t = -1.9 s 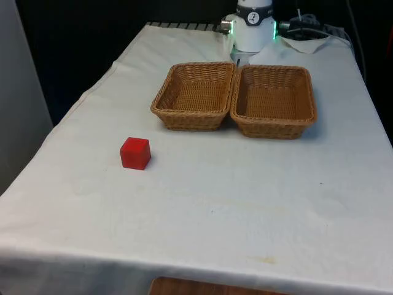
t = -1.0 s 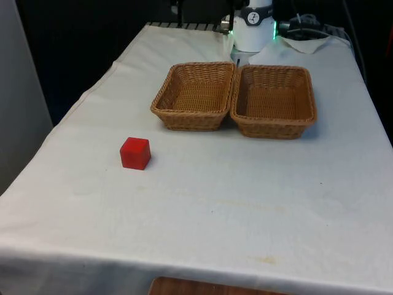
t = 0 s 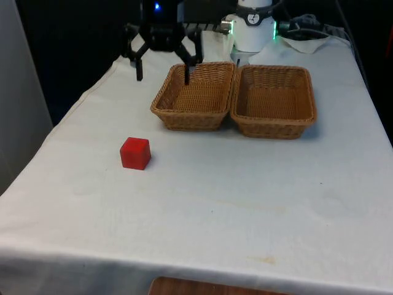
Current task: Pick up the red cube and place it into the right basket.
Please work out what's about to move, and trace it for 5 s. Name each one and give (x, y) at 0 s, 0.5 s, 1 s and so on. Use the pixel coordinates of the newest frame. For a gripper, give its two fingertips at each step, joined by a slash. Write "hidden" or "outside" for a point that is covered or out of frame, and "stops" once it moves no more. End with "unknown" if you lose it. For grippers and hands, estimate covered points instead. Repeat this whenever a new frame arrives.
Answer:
red cube: (135, 154) (135, 154) (135, 154) (135, 154) (135, 154) (135, 154) (135, 154) (137, 154) (137, 143) (135, 126) (133, 108)
black two-finger gripper: (139, 81)/(187, 84) (130, 97)/(177, 100) (121, 114)/(167, 116) (111, 126)/(155, 128) (110, 133)/(153, 136) (115, 142)/(158, 144) (117, 149)/(159, 151) (122, 155)/(154, 157) (124, 147)/(151, 148) (122, 129)/(149, 130) (119, 111)/(147, 113)

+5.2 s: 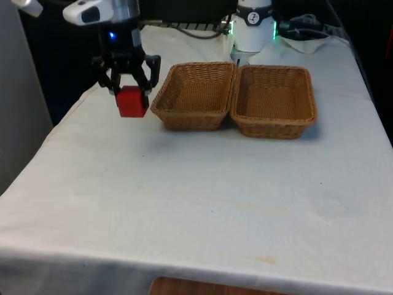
red cube: (132, 101) (138, 76) (144, 57) (151, 59) (158, 58) (172, 62) (182, 71) (192, 82) (196, 92) (200, 100) (201, 100)
black two-finger gripper: (118, 104)/(146, 106) (123, 78)/(152, 79) (131, 60)/(159, 61) (138, 62)/(165, 63) (145, 61)/(172, 62) (159, 65)/(185, 67) (171, 74)/(195, 75) (180, 86)/(203, 87) (185, 94)/(208, 95) (182, 94)/(212, 96) (185, 88)/(222, 90)

